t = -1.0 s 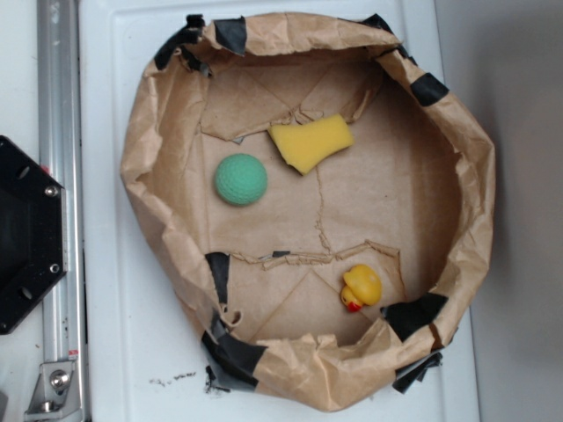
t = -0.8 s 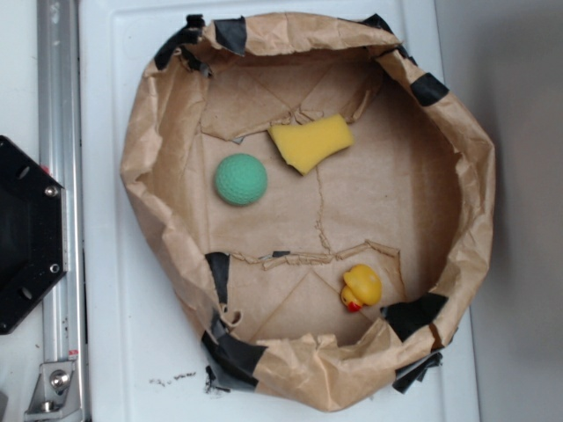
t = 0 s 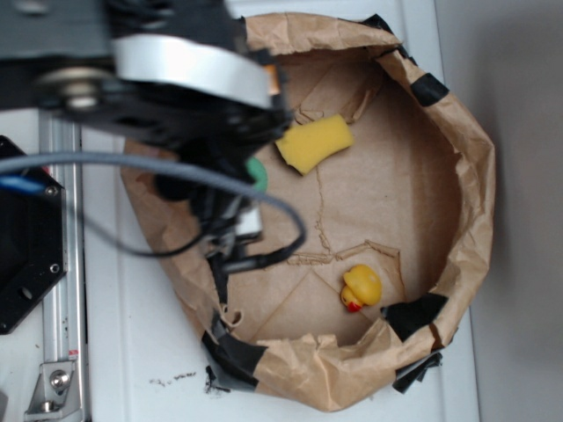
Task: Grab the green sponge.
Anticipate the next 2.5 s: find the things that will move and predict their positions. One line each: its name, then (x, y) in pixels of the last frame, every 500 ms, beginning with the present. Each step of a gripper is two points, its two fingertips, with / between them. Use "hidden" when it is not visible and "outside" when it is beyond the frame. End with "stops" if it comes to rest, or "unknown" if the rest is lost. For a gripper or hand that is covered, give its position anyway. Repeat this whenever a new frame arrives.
green dimpled ball: (240, 179) (240, 179) (257, 174) stops
black robot gripper: (230, 195)/(233, 132) (277, 178)/(284, 116) (310, 169)/(313, 114) (315, 169)/(311, 114) (320, 169)/(309, 114) (324, 169)/(308, 114)

